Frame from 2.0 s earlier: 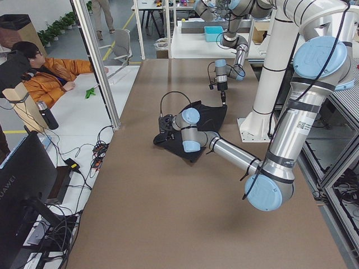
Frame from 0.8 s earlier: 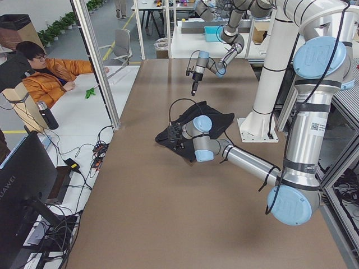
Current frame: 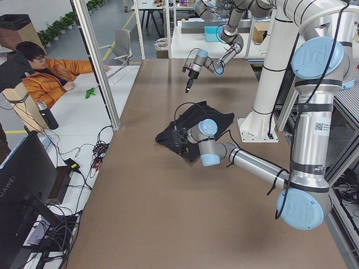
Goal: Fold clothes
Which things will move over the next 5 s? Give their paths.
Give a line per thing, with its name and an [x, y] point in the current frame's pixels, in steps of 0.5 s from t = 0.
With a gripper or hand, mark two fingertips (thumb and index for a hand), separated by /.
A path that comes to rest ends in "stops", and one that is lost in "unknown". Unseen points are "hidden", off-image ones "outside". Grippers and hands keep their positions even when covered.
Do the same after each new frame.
black garment: [193, 129] [193, 129] [193, 129] [193, 129] [193, 129] [193, 129] [192, 130] [190, 130] [188, 130] [183, 131] [179, 131]
left gripper: [181, 154]/[188, 152] [186, 156]/[194, 154] [194, 160]/[201, 158] [199, 163]/[205, 161] [196, 163]/[201, 161] [194, 162]/[198, 161] [189, 162]/[192, 161] [180, 160]/[183, 160] [170, 159]/[173, 158] [157, 150]/[161, 150] [147, 138]/[153, 138]
hand on the right: [107, 71]/[110, 69] [96, 74]/[99, 74] [99, 73]/[103, 72] [105, 69]/[108, 68] [100, 69]/[103, 68] [95, 69]/[98, 68] [92, 70]/[95, 69] [92, 72]/[95, 72] [91, 74]/[95, 75] [95, 74]/[98, 74] [102, 72]/[105, 71]

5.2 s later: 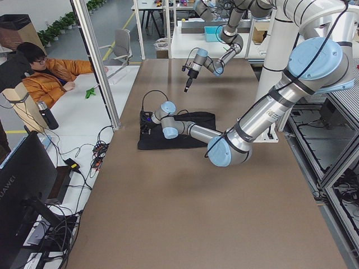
left gripper: [142, 133]/[149, 134] [137, 143]/[143, 144] [132, 153]/[137, 155] [129, 157]/[134, 160] [128, 159]/[134, 161] [128, 160]/[134, 162] [128, 159]/[133, 161] [128, 157]/[133, 159] [127, 155]/[133, 157] [127, 153]/[132, 155] [127, 151]/[132, 153]
right gripper: [185, 91]/[187, 92] [173, 98]/[175, 99] [161, 105]/[163, 106] [154, 111]/[156, 112] [150, 116]/[153, 118] [152, 118]/[154, 119] [152, 118]/[154, 119] [151, 114]/[153, 115] [150, 110]/[152, 111] [152, 110]/[155, 111] [156, 112]/[158, 112]
hand on the right: [105, 72]/[108, 70] [105, 72]/[107, 70] [104, 72]/[107, 70] [100, 71]/[102, 70] [92, 70]/[95, 69] [91, 74]/[94, 75] [91, 76]/[95, 78] [92, 74]/[95, 74] [93, 71]/[96, 70] [97, 70]/[100, 69] [102, 71]/[105, 69]

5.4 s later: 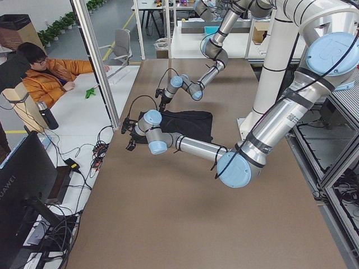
right gripper: [159, 113]/[162, 113] [162, 111]/[164, 112] [165, 109]/[167, 110] [167, 110]/[170, 111] [170, 113]/[173, 113] [172, 110]/[174, 111] [174, 108]/[176, 108] [176, 105]/[178, 106] [185, 107]/[186, 108] [194, 110]/[196, 111] [198, 113]/[200, 114]
hand on the right: [107, 71]/[109, 69] [101, 72]/[104, 70] [95, 72]/[98, 72] [92, 74]/[95, 74] [91, 76]/[95, 77] [91, 75]/[95, 76] [91, 74]/[95, 75] [91, 73]/[95, 74] [98, 72]/[101, 71] [105, 71]/[107, 69] [102, 71]/[105, 69]

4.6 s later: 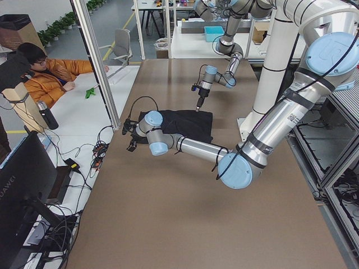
left gripper: [127, 149]/[132, 151] [127, 150]/[132, 152] [127, 151]/[132, 153] [127, 152]/[133, 154] [128, 152]/[133, 155] [139, 149]/[145, 151] [162, 143]/[168, 143] [185, 137]/[191, 135] [197, 140]/[203, 138] [204, 147]/[208, 146] [208, 149]/[211, 148]
right gripper: [196, 111]/[198, 112] [198, 114]/[200, 114] [201, 117]/[203, 117] [201, 119]/[203, 119] [200, 119]/[202, 120] [199, 119]/[200, 119] [198, 116]/[199, 117] [197, 114]/[198, 115] stops
hand on the right: [106, 71]/[109, 69] [101, 71]/[104, 69] [96, 70]/[98, 69] [92, 72]/[95, 72] [91, 75]/[95, 77] [94, 76]/[98, 77] [100, 73]/[104, 72] [106, 69]/[111, 68] stops

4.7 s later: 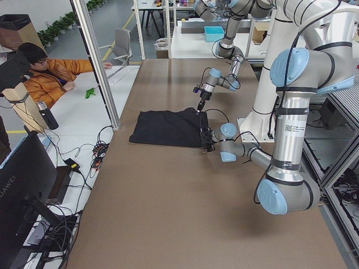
black garment: [170, 128] [171, 128] [172, 127] [173, 127] [182, 122] [183, 121] [183, 119] [181, 119] [179, 119] stops
left gripper: [207, 151]/[210, 150] [209, 147]/[212, 147] [211, 143]/[213, 143] [212, 140]/[215, 140] [215, 127]/[217, 127] [211, 123]/[213, 123] [207, 118]/[209, 118] [194, 119]/[196, 119] [188, 122]/[190, 122] [184, 124]/[186, 124] [178, 124]/[181, 123]
right gripper: [196, 114]/[198, 114] [197, 112]/[199, 113] [198, 111]/[200, 111] [199, 109]/[201, 110] [207, 100]/[209, 101] [203, 99]/[205, 99] [198, 97]/[200, 98] [192, 97]/[194, 97] [185, 99]/[187, 99] [180, 100]/[182, 101] [179, 101]/[181, 101]

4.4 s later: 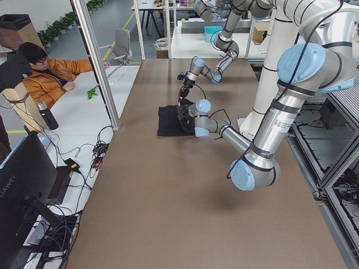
black garment: [178, 119] [177, 120] [177, 120] [177, 120] [177, 120] [174, 119] [168, 116] [162, 114] stops
left gripper: [185, 124]/[187, 124] [179, 124]/[183, 123] [173, 124]/[178, 123] [168, 125]/[173, 124] [164, 129]/[168, 129] [161, 132]/[165, 132] [160, 134]/[164, 134] [159, 135]/[163, 135] [151, 139]/[157, 140] [134, 151]/[140, 153] [116, 177]/[121, 180]
right gripper: [180, 100]/[182, 101] [179, 101]/[181, 101] [178, 101]/[180, 102] [180, 102]/[182, 103] [187, 105]/[189, 106] [183, 105]/[185, 106] [169, 102]/[171, 102] [155, 99]/[157, 99] [150, 96]/[152, 97] [151, 85]/[154, 86] [159, 67]/[162, 67]

